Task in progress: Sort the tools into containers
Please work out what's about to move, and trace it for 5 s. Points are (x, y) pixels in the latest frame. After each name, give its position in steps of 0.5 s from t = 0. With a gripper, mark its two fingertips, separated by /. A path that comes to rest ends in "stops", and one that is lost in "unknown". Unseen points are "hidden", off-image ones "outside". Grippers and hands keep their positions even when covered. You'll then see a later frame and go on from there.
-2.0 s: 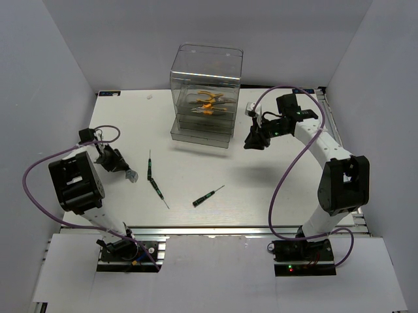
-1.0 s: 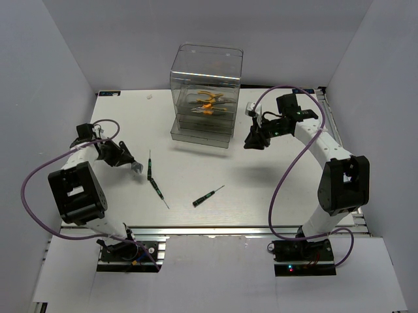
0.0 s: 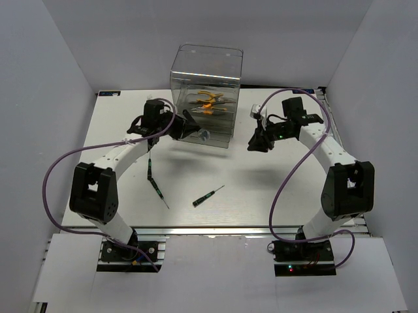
adjustable wrench with black handle: (190, 130) (205, 122) (208, 123) (203, 124) (205, 118) (207, 111) stops
clear plastic drawer: (203, 127) (203, 127) (203, 127) (203, 127) (204, 121) (207, 114) stops
robot's left gripper: (196, 127)/(197, 126) (204, 123)/(206, 116) (207, 112)/(208, 104) (169, 110)/(169, 110) (149, 149)/(149, 149) (151, 152)/(154, 148) (171, 156)/(176, 150) (193, 144)/(196, 138) (200, 127)/(201, 124) stops
robot's right gripper: (247, 149)/(248, 144) (249, 148)/(250, 143) (249, 149)/(250, 143) (210, 162)/(210, 162) (200, 150)/(200, 146) (204, 141)/(209, 123) (208, 145)/(210, 128) (239, 147)/(241, 133) (248, 145)/(250, 133) (248, 145)/(251, 133) (248, 147)/(251, 136)

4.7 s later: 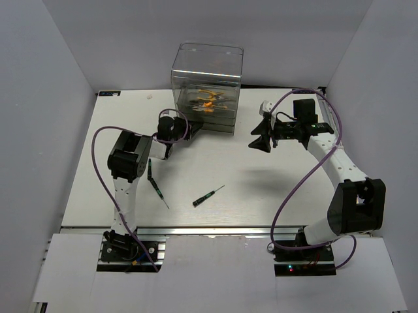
black and green screwdriver: (208, 196) (208, 196) (208, 196) (208, 196) (208, 196) (208, 195) (205, 175) (206, 144) (208, 139) (206, 149) (206, 151)
black and green screwdriver: (150, 166) hidden hidden hidden (150, 166) (150, 166) (150, 166) (150, 166) (150, 166) (149, 165) (151, 153)
clear plastic drawer: (207, 119) (205, 127) (203, 135) stops
robot's left gripper: (201, 124)/(201, 123) (197, 134)/(197, 134) (194, 147)/(196, 139) (189, 140)/(193, 133) (154, 156)/(163, 148) (146, 176)/(157, 167) (143, 172)/(155, 165) (141, 170)/(154, 165) (142, 168)/(154, 165) (147, 168)/(151, 166) (148, 160)/(149, 160)
robot's right gripper: (248, 145)/(251, 134) (248, 151)/(250, 140) (242, 185)/(234, 166) (227, 200)/(216, 185) (210, 202)/(202, 190) (205, 199)/(203, 195) (204, 190)/(203, 189) (203, 129)/(203, 128) (204, 138)/(209, 127) (210, 144)/(211, 127) (217, 146)/(217, 129)

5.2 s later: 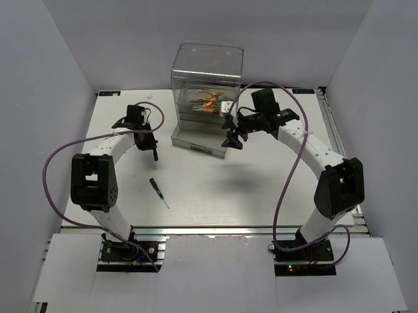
black and green screwdriver: (153, 146) (178, 134) (199, 139) (204, 126) (204, 125) (204, 125) (204, 125) (204, 125) hidden hidden hidden
black and green screwdriver: (159, 193) (159, 193) (159, 193) (159, 193) (159, 193) (159, 193) (164, 186) (172, 179) (191, 140) (204, 132) hidden
robot's left gripper: (154, 148)/(155, 147) (181, 135)/(182, 134) (191, 131)/(192, 125) (184, 126)/(187, 121) (124, 125)/(139, 117) (102, 147)/(119, 137) (99, 157)/(116, 146) (112, 157)/(127, 146) (130, 148)/(142, 138) (143, 154)/(153, 143) (150, 161)/(157, 150)
robot's right gripper: (221, 145)/(222, 128) (225, 150)/(228, 131) (226, 151)/(229, 131) (216, 163)/(214, 144) (183, 198)/(182, 181) (154, 195)/(164, 180) (157, 188)/(161, 183) (165, 181)/(166, 179) (186, 138)/(186, 136) (200, 133)/(201, 130) (195, 137)/(195, 135)

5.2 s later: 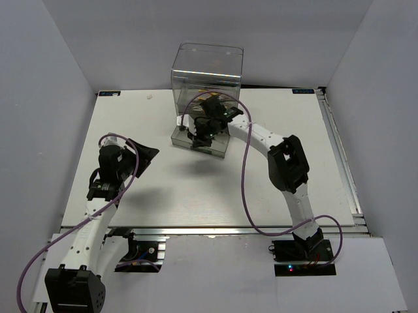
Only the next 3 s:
clear plastic drawer: (202, 138) (202, 138) (206, 124) (207, 119) stops
robot's left gripper: (150, 161)/(157, 150) (149, 161)/(157, 150) (149, 161)/(157, 150) (149, 161)/(157, 150) (151, 152)/(163, 143) (154, 137)/(166, 132) (154, 139)/(166, 136)
robot's right gripper: (193, 148)/(193, 148) (203, 155)/(203, 154) (207, 148)/(211, 133) (206, 145)/(210, 128) (207, 131)/(214, 113) (244, 119)/(258, 106) (261, 123)/(280, 111)

